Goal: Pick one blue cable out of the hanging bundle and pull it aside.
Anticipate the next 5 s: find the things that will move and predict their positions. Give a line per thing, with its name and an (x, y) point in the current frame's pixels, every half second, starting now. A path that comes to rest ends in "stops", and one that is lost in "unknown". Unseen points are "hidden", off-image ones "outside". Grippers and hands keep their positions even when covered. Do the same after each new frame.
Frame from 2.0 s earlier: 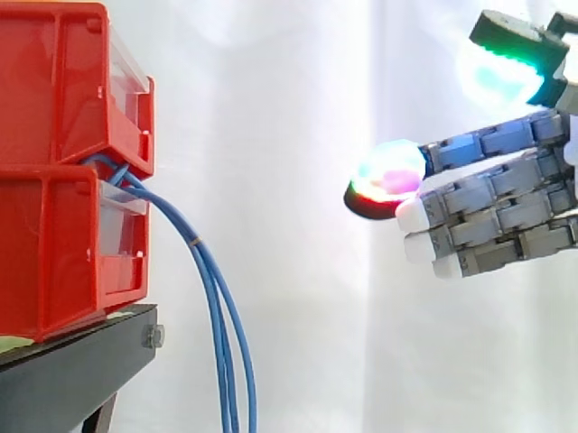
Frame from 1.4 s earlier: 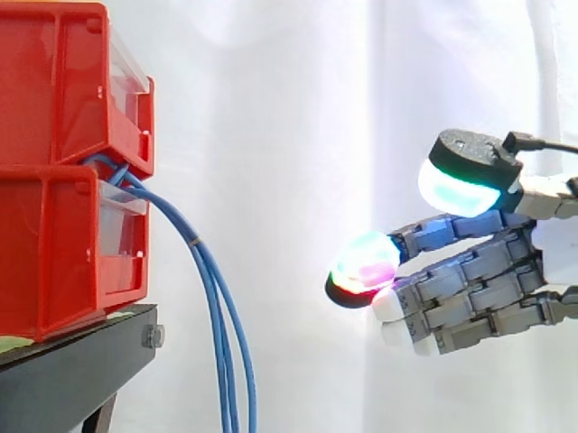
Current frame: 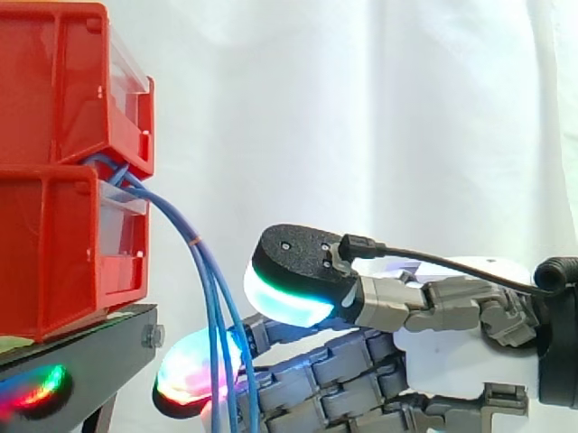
blue cable: (222, 281) (224, 281) (231, 280) (238, 280) (245, 279) (254, 275) (263, 272) (271, 269) (278, 270) stops
blue cable: (212, 285) (213, 285) (222, 283) (229, 283) (236, 283) (245, 280) (254, 276) (265, 274) (273, 274) stops
blue cable: (207, 288) (204, 288) (211, 286) (216, 286) (222, 285) (233, 283) (244, 281) (254, 278) (264, 279) (274, 284) (274, 280)
five-fingered robot hand: (267, 300) (262, 296) (266, 272) (257, 228) (249, 196) (245, 208) (242, 221) (243, 214) (245, 207) (242, 218) (247, 213)

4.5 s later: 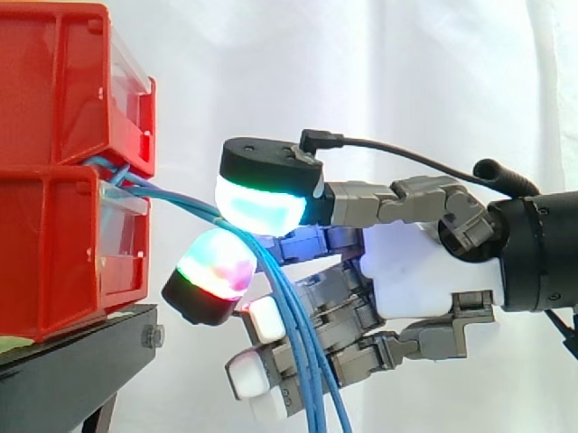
blue cable: (283, 275) (282, 271) (281, 268) (287, 273) (292, 275) (291, 272) (288, 269) (288, 268) (289, 266) (331, 237) (337, 230)
blue cable: (276, 280) (277, 276) (277, 272) (283, 277) (290, 278) (288, 275) (285, 271) (285, 271) (284, 271) (323, 245) (324, 239)
blue cable: (274, 284) (274, 280) (274, 276) (282, 280) (289, 281) (287, 278) (283, 275) (284, 274) (284, 273) (318, 250) (319, 242)
five-fingered robot hand: (242, 218) (247, 213) (252, 208) (251, 222) (255, 227) (259, 224) (261, 219) (260, 229) (280, 256) (282, 161) (284, 168)

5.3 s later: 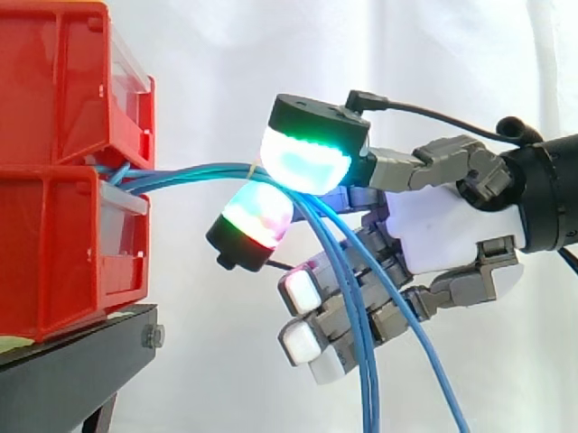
blue cable: (341, 226) (336, 230) (331, 235) (331, 237) (338, 236) (352, 226) (348, 228) (347, 228) (353, 225) (351, 225) (345, 230)
blue cable: (324, 235) (325, 238) (325, 241) (323, 243) (331, 241) (349, 226) (346, 229) (343, 231) (343, 228) (343, 228) (339, 233)
blue cable: (320, 237) (320, 241) (321, 244) (318, 246) (328, 244) (347, 227) (344, 230) (341, 232) (339, 230) (340, 230) (336, 236)
five-fingered robot hand: (285, 173) (283, 175) (281, 178) (284, 182) (293, 193) (320, 182) (312, 183) (306, 184) (310, 182) (322, 192) (326, 202)

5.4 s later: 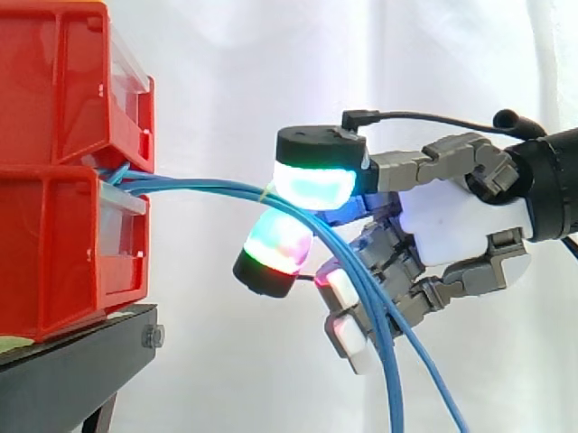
blue cable: (332, 238) (328, 241) (335, 233) (339, 228) (349, 219) (355, 215) (343, 228) (319, 261) (320, 289) (318, 295) (318, 278)
blue cable: (327, 242) (321, 246) (316, 245) (309, 250) (257, 266) (216, 280) stops
blue cable: (324, 244) (317, 249) (280, 257) (182, 287) stops
five-fingered robot hand: (300, 195) (317, 216) (328, 223) (302, 175) (305, 167) (309, 167) (319, 200) (340, 257) (353, 292) (359, 304) (363, 300)

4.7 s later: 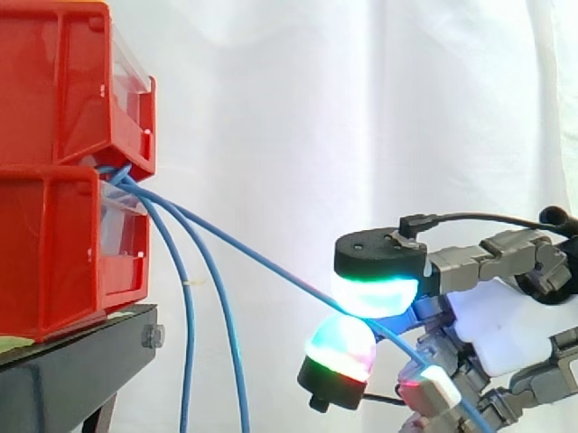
blue cable: (310, 290) (323, 270) (319, 261) (317, 266) (316, 262) (330, 247) (340, 247) (334, 270) (309, 295) (296, 304) (288, 308)
five-fingered robot hand: (361, 304) (365, 298) (338, 264) (331, 258) (335, 255) (336, 235) (341, 234) (358, 268) (384, 329) (397, 359) (415, 396)

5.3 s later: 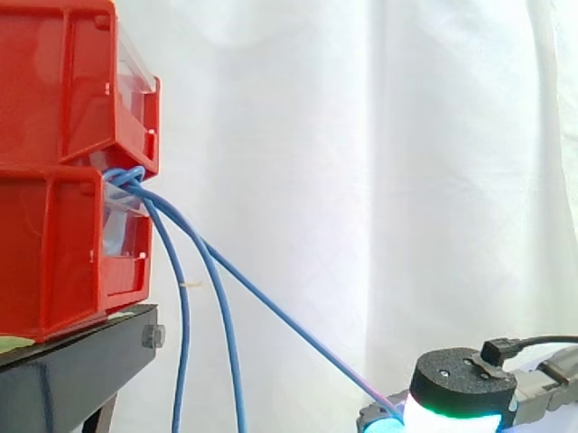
blue cable: (280, 312) (284, 299) (289, 290) (291, 288) (306, 282) (323, 280) (340, 279) (351, 276) (354, 277) (358, 286) (358, 288)
five-fingered robot hand: (432, 430) (422, 421) (417, 409) (408, 395) (404, 354) (409, 328) (416, 306) (417, 288) (408, 284) (407, 288) (413, 292)

